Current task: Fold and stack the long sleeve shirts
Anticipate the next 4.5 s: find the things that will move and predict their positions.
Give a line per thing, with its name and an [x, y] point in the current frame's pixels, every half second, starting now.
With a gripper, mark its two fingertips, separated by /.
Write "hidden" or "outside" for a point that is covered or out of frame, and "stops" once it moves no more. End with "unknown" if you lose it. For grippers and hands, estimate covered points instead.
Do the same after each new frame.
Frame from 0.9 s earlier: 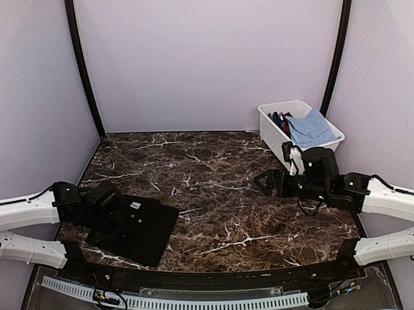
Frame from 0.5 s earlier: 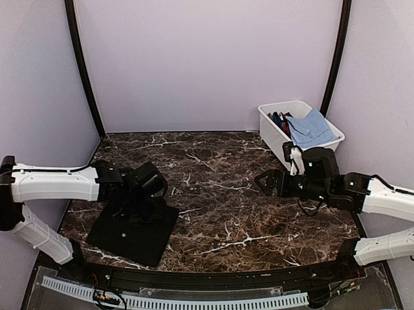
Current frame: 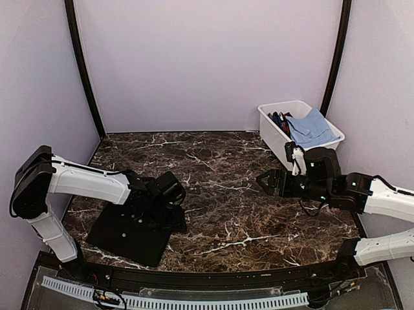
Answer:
folded black shirt: [134, 228] [115, 228] [100, 229] [96, 229] stops
robot's left gripper: [171, 230]/[186, 228] [149, 226]/[162, 221] [132, 223]/[143, 217] [127, 227]/[138, 219] [127, 209]/[145, 199] [151, 180]/[173, 173] [162, 154]/[183, 150] [167, 145]/[188, 143] stops
robot's right gripper: [258, 178]/[278, 181] [257, 179]/[278, 181] [257, 179]/[278, 181] [257, 179]/[278, 181] [255, 179]/[276, 181] [251, 171]/[274, 174] [245, 152]/[269, 157] [245, 145]/[269, 151] [246, 145]/[270, 150] [249, 147]/[273, 152]

